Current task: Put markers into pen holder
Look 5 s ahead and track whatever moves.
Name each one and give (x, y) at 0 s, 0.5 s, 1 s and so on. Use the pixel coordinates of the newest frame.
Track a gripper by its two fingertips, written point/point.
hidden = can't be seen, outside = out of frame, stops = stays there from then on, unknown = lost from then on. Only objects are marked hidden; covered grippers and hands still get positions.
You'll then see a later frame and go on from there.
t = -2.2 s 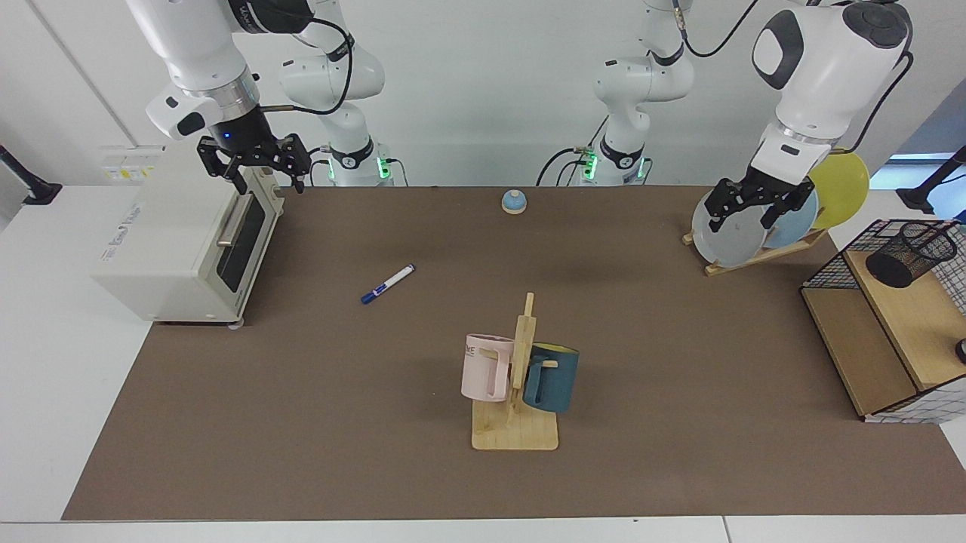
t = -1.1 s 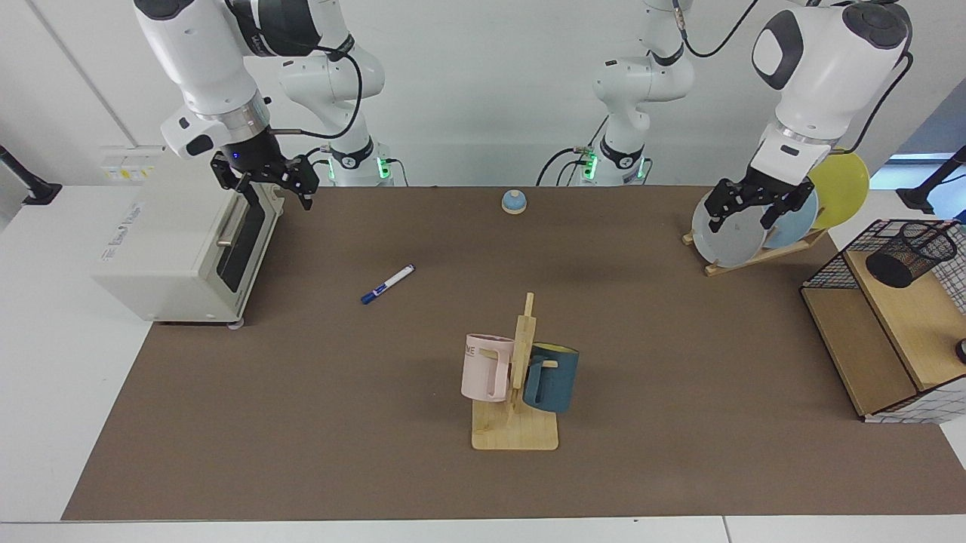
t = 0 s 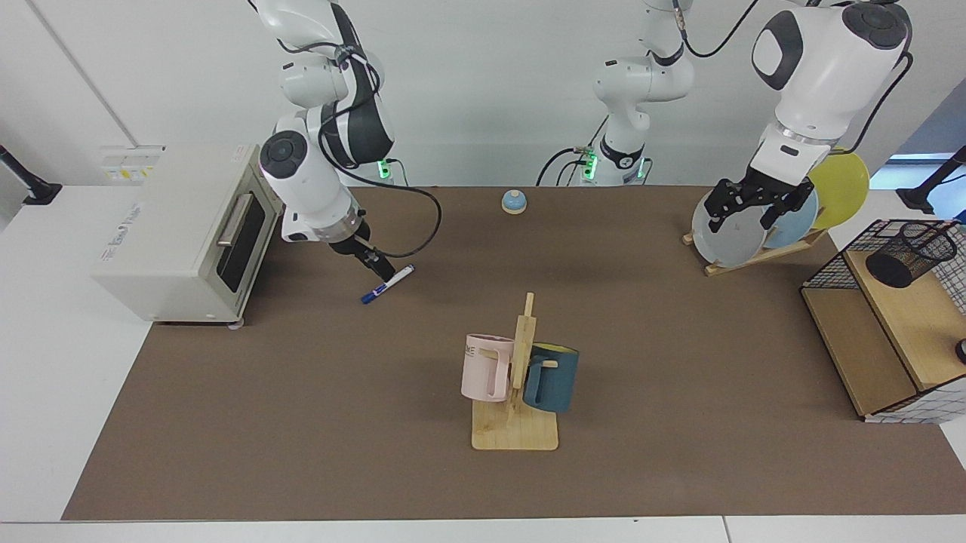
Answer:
white marker with blue cap: (388, 284) (388, 284) (387, 283) (385, 282) (397, 277) (465, 258) (501, 245) (579, 224) (589, 217) (591, 216) (600, 217)
robot's left gripper: (714, 230)/(763, 226) (714, 230)/(763, 226) (714, 230)/(763, 226) (713, 230)/(762, 227) (710, 228)/(761, 230) (708, 219)/(758, 241) (669, 213)/(701, 248) (635, 206)/(650, 243) (617, 203)/(627, 238) (604, 207)/(607, 222) (606, 211)/(608, 219)
robot's right gripper: (364, 266)/(390, 289) (363, 273)/(386, 296) (363, 276)/(384, 297) (372, 288)/(376, 292) (391, 286)/(395, 289) (453, 268)/(455, 273) (527, 249)/(530, 254) (568, 231)/(570, 235) (574, 226)/(576, 231) stops

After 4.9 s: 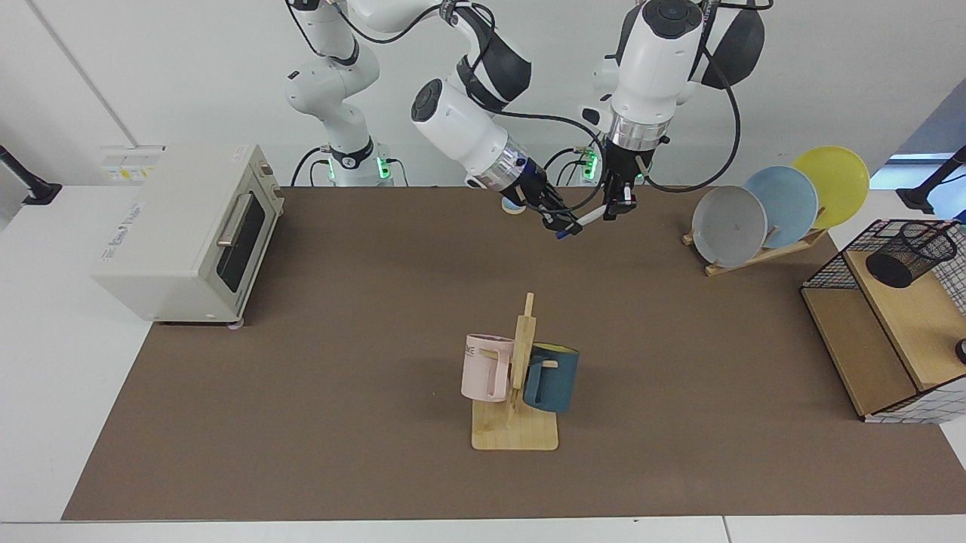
white marker with blue cap: (592, 216) (628, 220) (665, 222) (755, 219) (831, 220) (938, 217) (954, 223) (948, 230) (943, 232) (939, 228) (913, 228)
robot's left gripper: (606, 211)/(608, 219) (647, 212)/(650, 220) (744, 207)/(749, 215) (817, 201)/(823, 209) (897, 193)/(905, 201) outside outside outside outside outside (944, 186)/outside
robot's right gripper: (576, 226)/(578, 231) (549, 224)/(564, 242) (422, 230)/(458, 244) (290, 229)/(338, 229) (261, 210)/(312, 204) (258, 208)/(309, 203) (258, 208)/(308, 203) (237, 206)/(291, 205) stops

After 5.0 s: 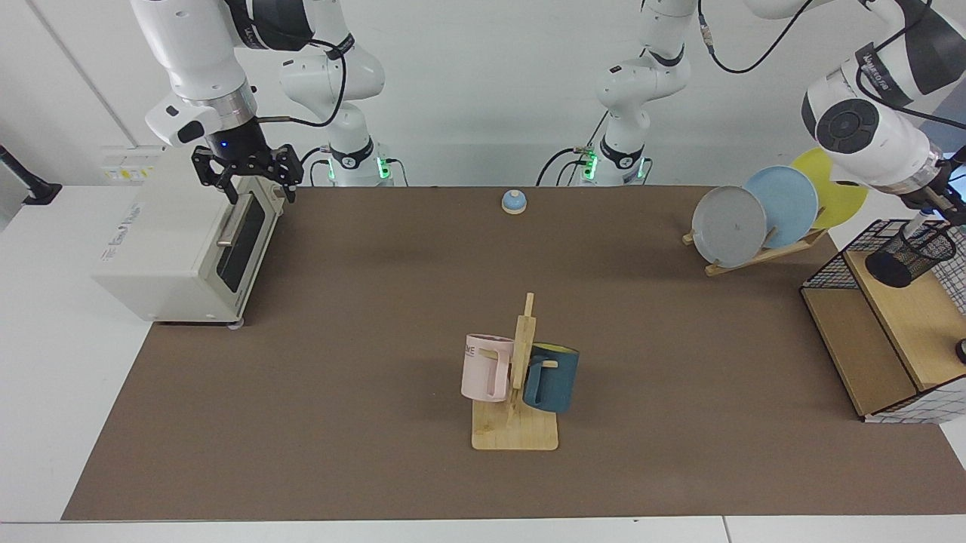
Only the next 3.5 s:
white marker with blue cap: (913, 228) (909, 245) (916, 250) (909, 241) (911, 252) stops
robot's left gripper: (944, 186)/outside (885, 184)/(923, 219) (799, 204)/(846, 228) (728, 225)/(778, 236) (693, 242)/(738, 235) (700, 246)/(747, 245) (719, 231)/(768, 233) (719, 206)/(770, 207)

